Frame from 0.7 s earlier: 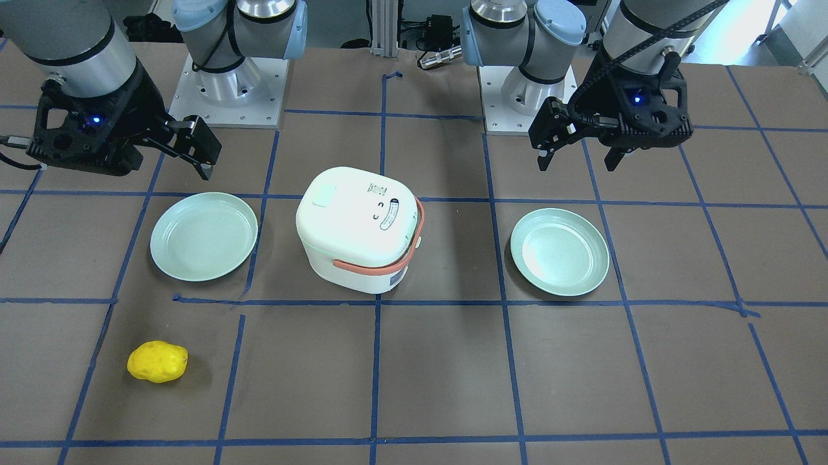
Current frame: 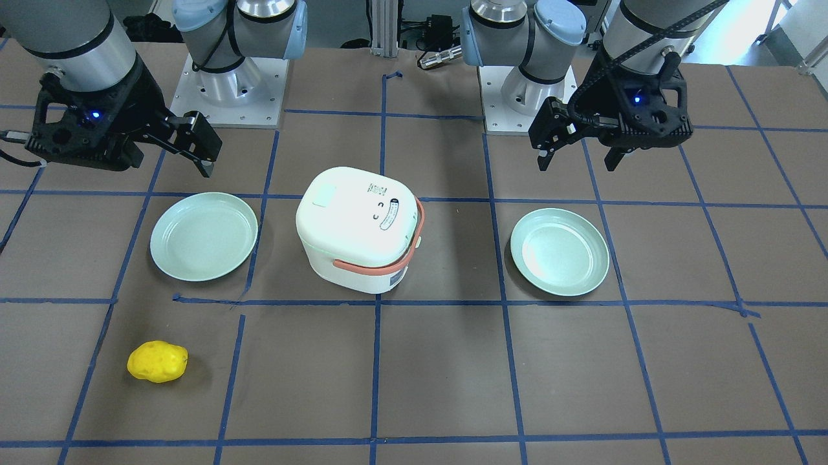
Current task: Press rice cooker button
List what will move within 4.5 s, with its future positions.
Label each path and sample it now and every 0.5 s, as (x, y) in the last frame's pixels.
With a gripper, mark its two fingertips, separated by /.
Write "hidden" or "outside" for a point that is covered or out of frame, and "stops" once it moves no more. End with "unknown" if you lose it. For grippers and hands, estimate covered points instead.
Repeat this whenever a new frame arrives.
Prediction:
white rice cooker lid: (357, 213) (357, 213) (357, 213) (357, 213) (357, 213) (357, 213) (357, 213) (361, 211) (378, 204) (395, 196)
robot's right gripper: (156, 136)/(87, 128) (158, 135)/(89, 127) (159, 135)/(92, 127) (184, 134)/(147, 129) (232, 126)/(232, 126) (268, 136)/(268, 136) (276, 138)/(276, 138) (276, 143)/(275, 143) (265, 153)/(225, 147) (219, 162)/(152, 155)

